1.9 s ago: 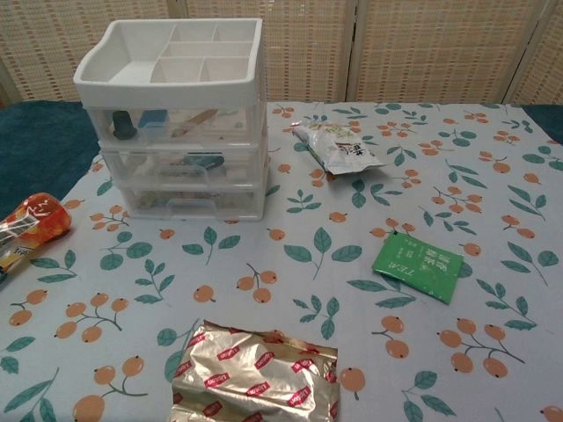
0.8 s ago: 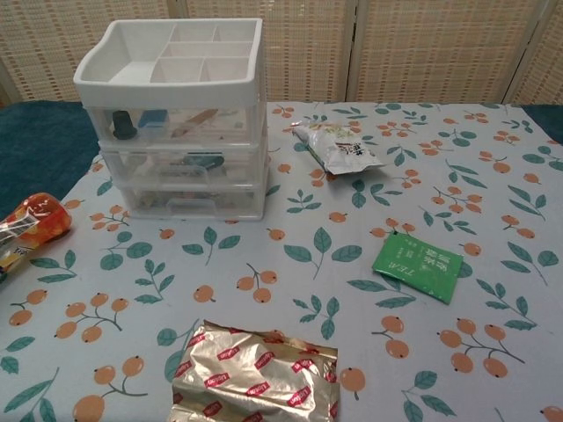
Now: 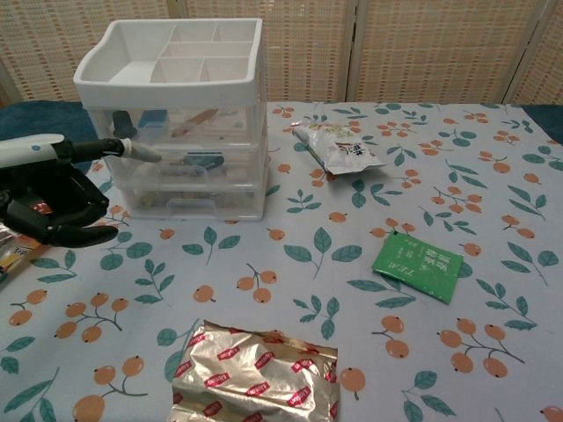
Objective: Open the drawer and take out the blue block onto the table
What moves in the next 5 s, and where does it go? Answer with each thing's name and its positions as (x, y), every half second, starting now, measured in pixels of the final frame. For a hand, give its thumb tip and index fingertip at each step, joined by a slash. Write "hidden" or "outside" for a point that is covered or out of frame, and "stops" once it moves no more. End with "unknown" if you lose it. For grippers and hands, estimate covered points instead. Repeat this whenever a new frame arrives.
blue and white block: (154, 123) (154, 123) (154, 123) (154, 123) (157, 122) (160, 123) (159, 124) (154, 130) (151, 134) stops
five-fingered robot hand: (115, 232)/(159, 158) (167, 200)/(180, 145) (183, 185)/(183, 139) (197, 178)/(193, 136) (204, 170)/(199, 134) (206, 164)/(204, 134) (204, 163)/(204, 137) (198, 172)/(201, 143) (186, 182)/(191, 148) (146, 182)/(158, 137) (123, 175)/(142, 120)

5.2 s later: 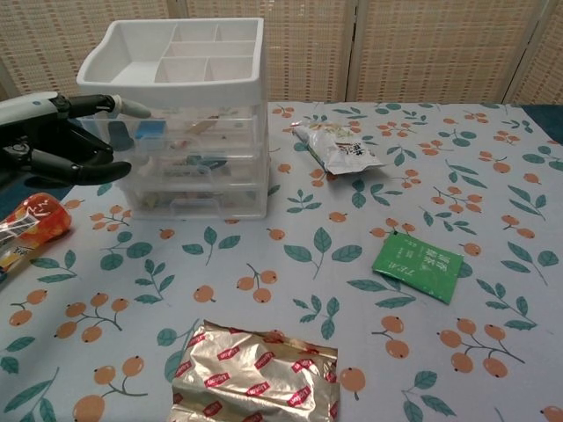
clear plastic drawer: (172, 131) (172, 131) (170, 135) (165, 146) (161, 153) stops
blue and white block: (150, 134) (150, 135) (148, 140) (138, 156) (133, 166) stops
five-fingered robot hand: (128, 168)/(149, 113) (140, 162)/(158, 109) (146, 172)/(167, 130) (133, 188)/(159, 150) (110, 177)/(142, 135) (87, 142)/(126, 95) (100, 105)/(141, 63) (128, 139)/(181, 89) (141, 145)/(197, 102) (124, 153)/(186, 113) (123, 159)/(186, 124)

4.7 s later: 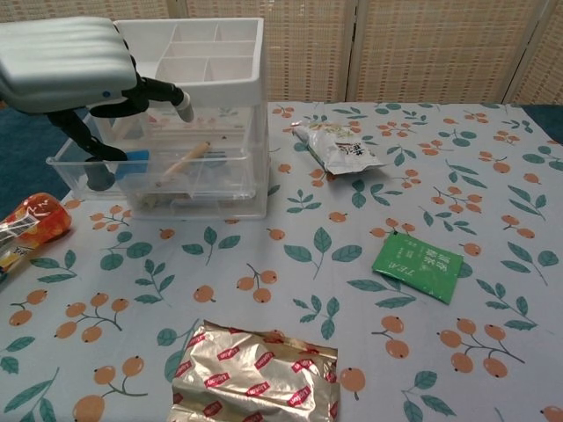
blue and white block: (133, 169) (134, 170) (135, 169) (143, 169) (154, 169) (154, 169) (154, 169) (155, 170) (153, 171) (152, 172) (151, 165)
five-fingered robot hand: (125, 157)/(188, 120) (121, 160)/(184, 127) (120, 161)/(187, 127) (129, 159)/(198, 122) (134, 158)/(202, 120) (121, 169)/(191, 135) (126, 173)/(183, 149) (131, 176)/(183, 155) (133, 178)/(176, 159) (134, 180)/(169, 160) (133, 174)/(166, 153)

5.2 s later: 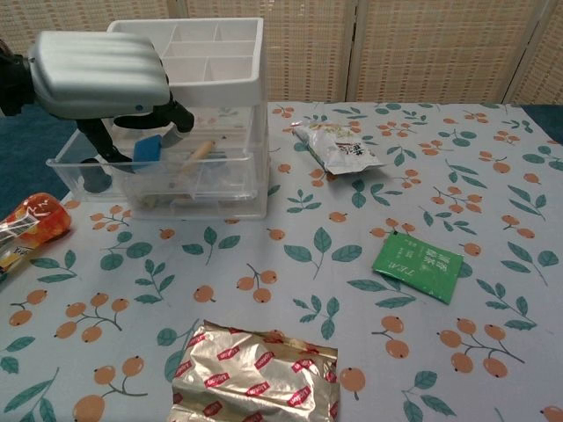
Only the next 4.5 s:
blue and white block: (150, 156) (112, 116) (45, 104) (51, 172) (116, 247) (144, 279) (151, 304) (151, 313) stops
five-fingered robot hand: (132, 167)/(163, 144) (96, 130)/(124, 99) (29, 120)/(55, 85) (32, 189)/(63, 152) (97, 261)/(129, 231) (126, 290)/(159, 265) (122, 292)/(174, 259) (66, 268)/(120, 223) outside outside

